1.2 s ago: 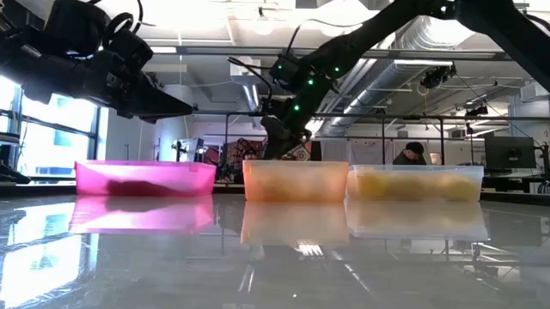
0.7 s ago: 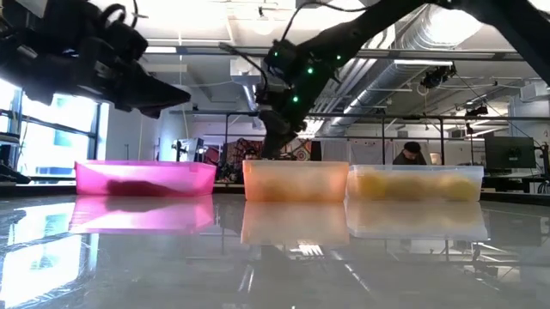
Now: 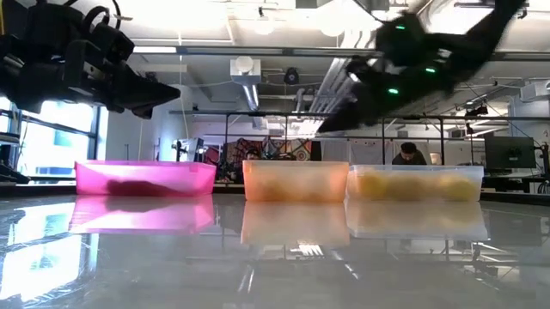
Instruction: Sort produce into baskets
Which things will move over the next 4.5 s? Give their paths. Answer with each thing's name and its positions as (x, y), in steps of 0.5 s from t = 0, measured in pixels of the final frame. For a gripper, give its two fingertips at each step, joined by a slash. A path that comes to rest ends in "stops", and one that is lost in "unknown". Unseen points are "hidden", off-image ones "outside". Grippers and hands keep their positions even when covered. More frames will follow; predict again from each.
robot's left gripper: (180, 94)/(180, 94) (178, 87)/(178, 87) (169, 73)/(169, 73) (149, 65)/(149, 64) (147, 85)/(147, 85) (148, 90)/(148, 90) stops
robot's right gripper: (315, 132)/(315, 132) (382, 121)/(382, 121) (406, 117)/(406, 117) (416, 103)/(416, 103) (416, 108)/(416, 108) stops

